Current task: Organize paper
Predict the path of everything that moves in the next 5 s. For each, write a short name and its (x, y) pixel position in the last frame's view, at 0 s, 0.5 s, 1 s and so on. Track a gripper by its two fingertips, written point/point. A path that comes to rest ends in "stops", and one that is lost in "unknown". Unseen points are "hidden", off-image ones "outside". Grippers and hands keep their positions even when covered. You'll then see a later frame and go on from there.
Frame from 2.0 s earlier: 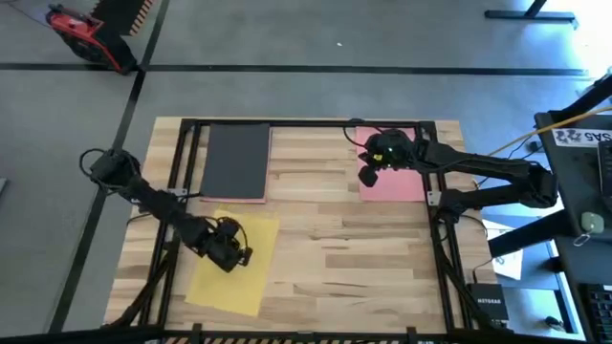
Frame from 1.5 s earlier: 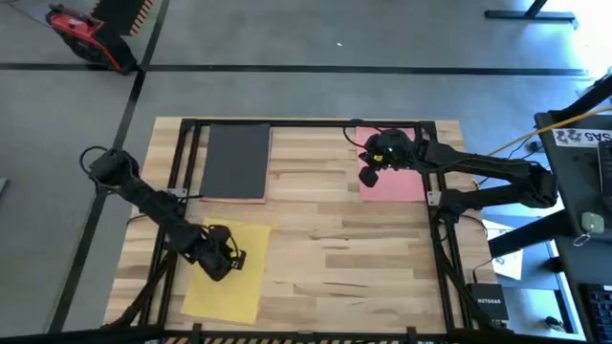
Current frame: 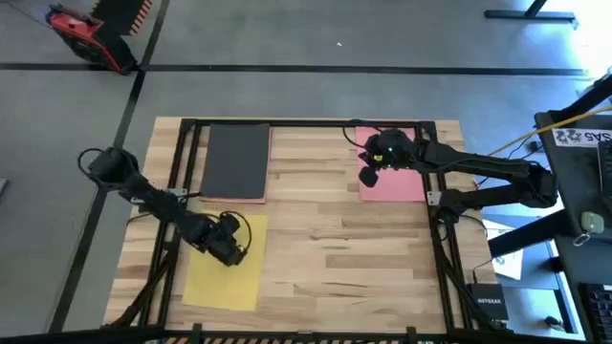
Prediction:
yellow paper sheet: (226, 260) (219, 269) stops
black paper sheet: (236, 161) (236, 161) (236, 161) (236, 161) (236, 161) (236, 161) (235, 162) (236, 164) (243, 168) (251, 172) (265, 180)
left gripper: (237, 256)/(234, 259) (231, 264)/(228, 267) (240, 250)/(237, 253) (248, 236)/(245, 238) (251, 229)/(247, 230) (254, 222)/(250, 223) (255, 220)/(252, 221) (258, 220)/(254, 221) (270, 215)/(263, 218) (279, 211)/(271, 216) (305, 206)/(298, 210)

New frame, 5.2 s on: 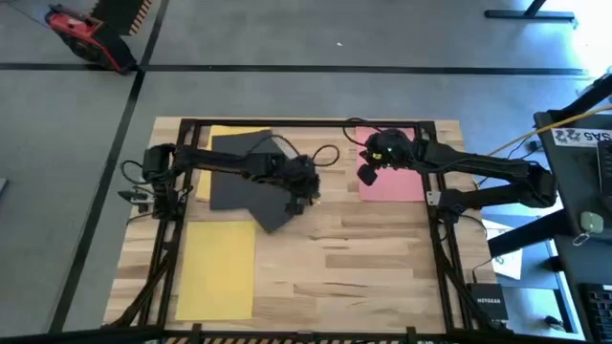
black paper sheet: (272, 184) (272, 184) (273, 185) (280, 188) (280, 188) (295, 185) (304, 183) (307, 183) (312, 182) (317, 182) (317, 177)
left gripper: (318, 202)/(312, 205) (313, 181)/(306, 187) (310, 167)/(304, 175) (318, 175)/(313, 183) (317, 175)/(311, 182) (324, 175)/(319, 180) (325, 170)/(319, 175) (323, 169)/(318, 174) (329, 173)/(323, 177) (334, 176)/(328, 180) (330, 183)/(324, 187)

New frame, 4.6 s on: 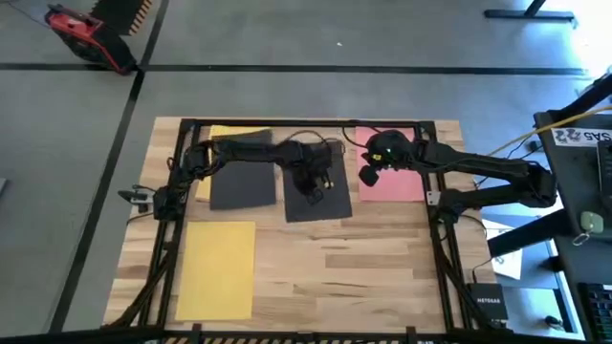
black paper sheet: (317, 182) (317, 176) (314, 168) (317, 166) (319, 164) (324, 171) (322, 170) (321, 168) stops
left gripper: (333, 184)/(327, 188) (329, 183)/(323, 186) (327, 176)/(322, 180) (329, 171)/(324, 175) (331, 166)/(326, 170) (335, 167)/(330, 172) (331, 170)/(326, 174) stops

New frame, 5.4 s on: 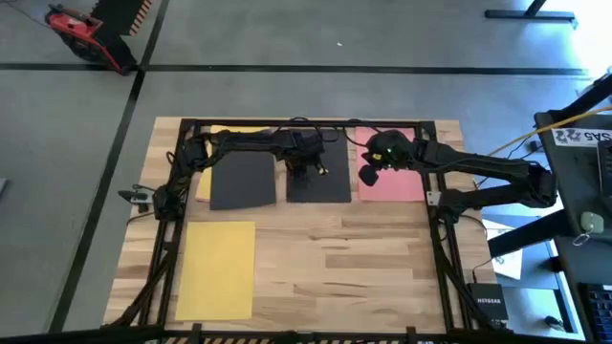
left gripper: (327, 171)/(322, 175) (327, 172)/(322, 176) (327, 173)/(322, 177) (331, 180)/(326, 184) (336, 192)/(330, 195) (334, 202)/(331, 206) (335, 203)/(332, 207) (334, 205)/(332, 209) (334, 209)/(331, 212) (331, 213)/(329, 216) (330, 215)/(328, 218)

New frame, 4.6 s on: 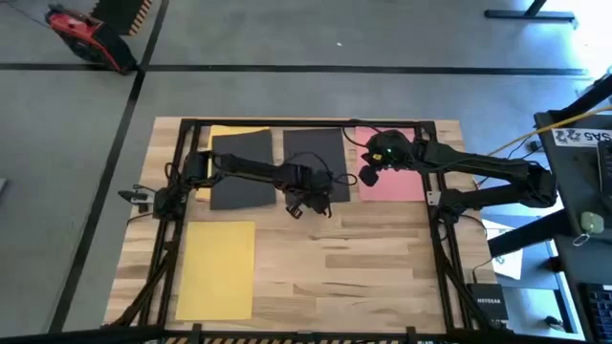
left gripper: (331, 214)/(328, 217) (330, 215)/(327, 218) (330, 216)/(327, 219) (330, 215)/(327, 218) (324, 217)/(321, 220) (312, 228)/(308, 231) (299, 238)/(295, 242) (290, 243)/(285, 247) (285, 240)/(281, 244) (282, 235)/(279, 239) (290, 225)/(286, 231)

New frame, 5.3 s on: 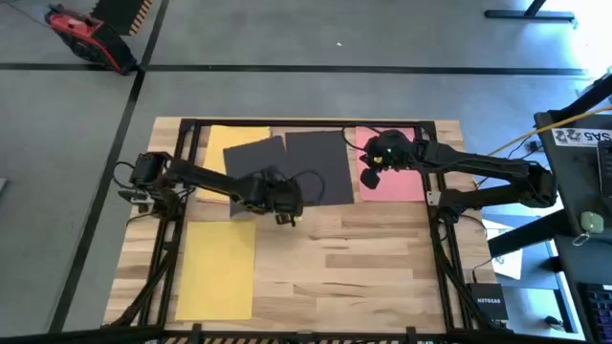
black paper sheet: (258, 175) (278, 171) (293, 172) (304, 173) (312, 172) (318, 169) stops
left gripper: (299, 219)/(294, 226) (319, 205)/(312, 212) (335, 206)/(328, 211) (345, 208)/(338, 212) (348, 206)/(340, 210) (349, 206)/(340, 210) (349, 209)/(339, 212) (350, 206)/(341, 209) (348, 198)/(340, 202) (337, 188)/(330, 195) (325, 182)/(318, 190)

